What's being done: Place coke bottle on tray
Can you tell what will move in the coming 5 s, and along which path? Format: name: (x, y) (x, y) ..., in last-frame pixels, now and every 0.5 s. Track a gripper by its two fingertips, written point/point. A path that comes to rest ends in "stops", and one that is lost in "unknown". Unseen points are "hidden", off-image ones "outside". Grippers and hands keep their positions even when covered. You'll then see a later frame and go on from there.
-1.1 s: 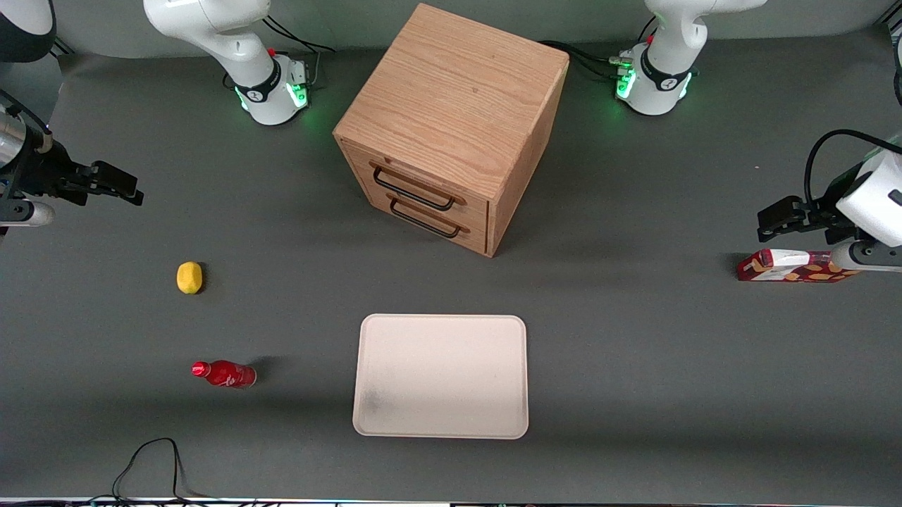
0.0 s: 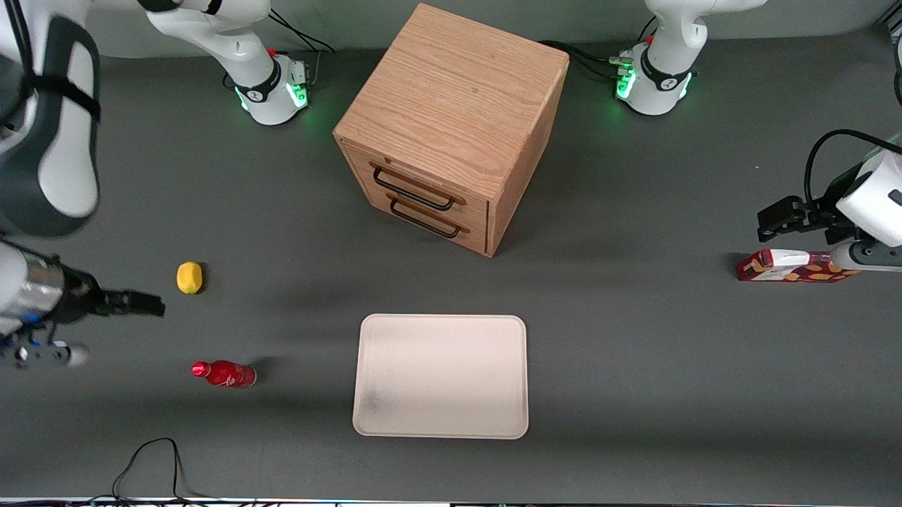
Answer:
red coke bottle: (225, 373) (225, 373) (225, 373) (225, 373) (226, 374) (224, 368) (216, 341) (283, 363) (352, 395) (373, 405) (375, 406)
gripper: (113, 311)/(162, 311) (145, 360)/(190, 361) (163, 370)/(205, 371) (182, 374)/(222, 375) (203, 373)/(221, 374) (202, 373)/(217, 373) (170, 337)/(187, 335) (253, 364)/(271, 360) (350, 395)/(366, 390) (351, 398)/(372, 393) (334, 403)/(378, 392)

